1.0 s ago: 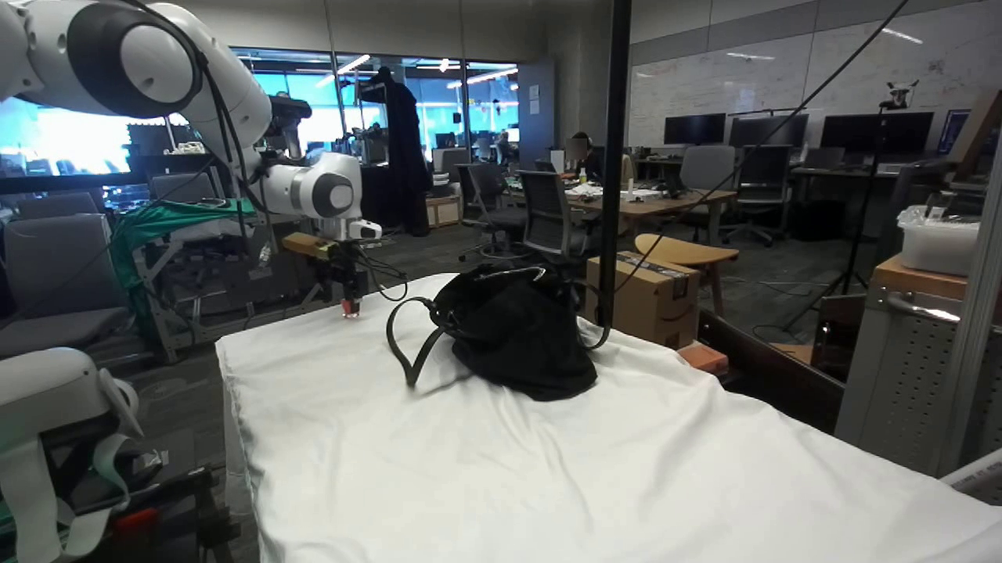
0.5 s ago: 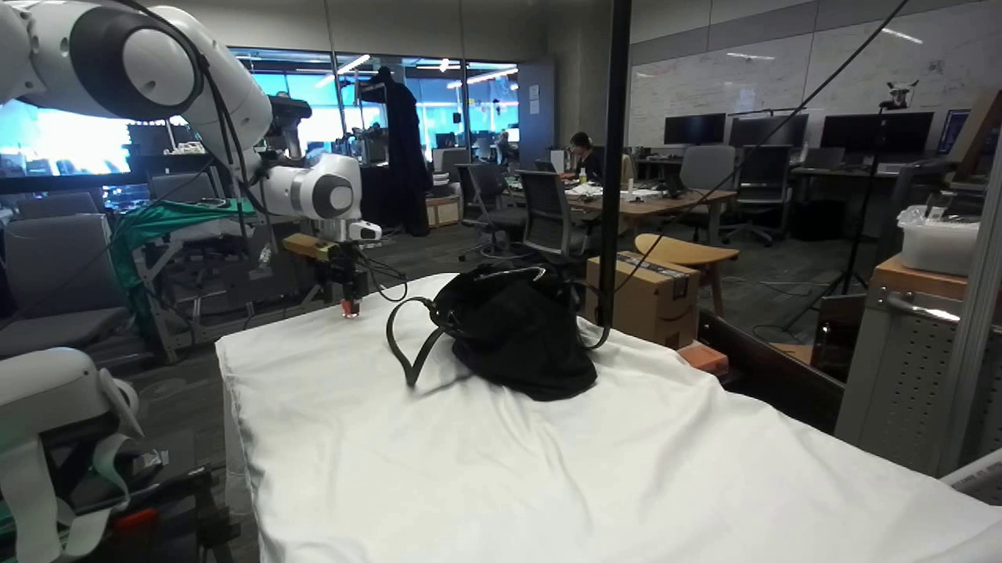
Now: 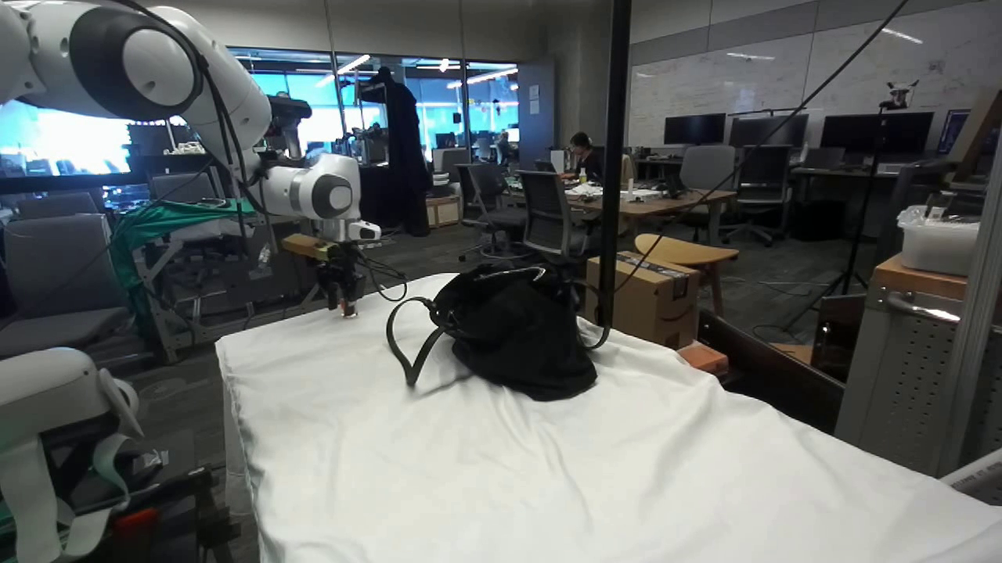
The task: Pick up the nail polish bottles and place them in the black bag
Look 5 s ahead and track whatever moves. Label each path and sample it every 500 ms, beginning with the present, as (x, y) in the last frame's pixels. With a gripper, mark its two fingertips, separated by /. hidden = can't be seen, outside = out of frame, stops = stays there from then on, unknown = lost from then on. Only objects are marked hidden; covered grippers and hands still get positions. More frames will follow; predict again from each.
red nail polish bottle: (351, 305) (351, 304) (352, 302) (353, 301) (353, 300) (354, 299) (354, 299) (357, 299) (357, 299) (372, 296) (409, 275)
gripper: (351, 313)/(333, 307) (346, 314)/(338, 311) (350, 313)/(345, 311) (357, 310)/(339, 305) (363, 305)/(338, 296) (368, 303)/(343, 295) (370, 306)/(347, 298) (366, 306)/(352, 301) (365, 306)/(354, 302) (380, 302)/(370, 298) (417, 283)/(407, 279)

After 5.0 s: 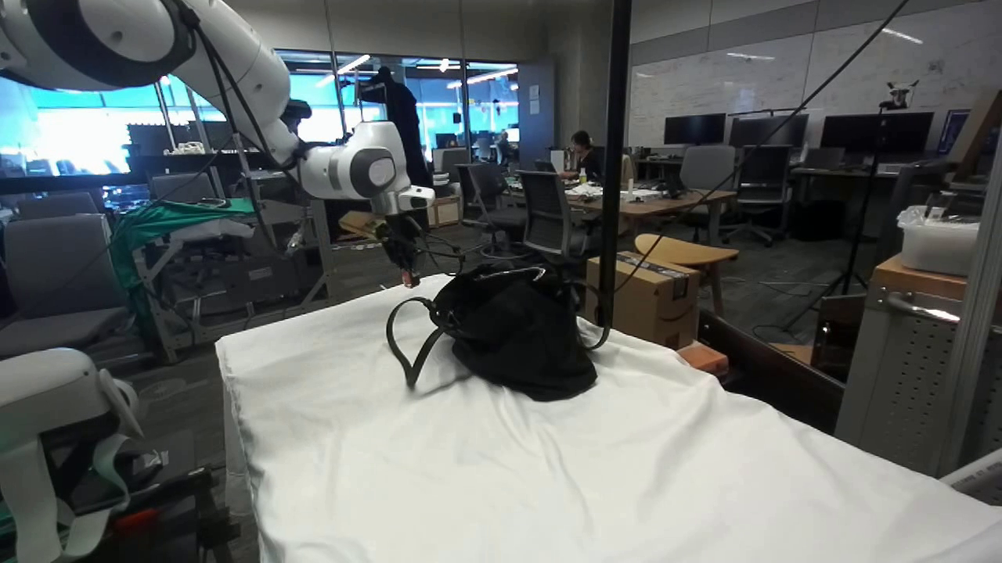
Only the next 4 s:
red nail polish bottle: (409, 275) (457, 265) (499, 264) (521, 271) hidden hidden hidden hidden hidden
gripper: (417, 283)/(407, 279) (468, 270)/(459, 265) (510, 270)/(501, 265) (536, 279)/(527, 274) (545, 291)/(531, 280) (508, 283)/(492, 271) (429, 270)/(423, 258) (348, 278)/(357, 262) (322, 284)/(333, 264)

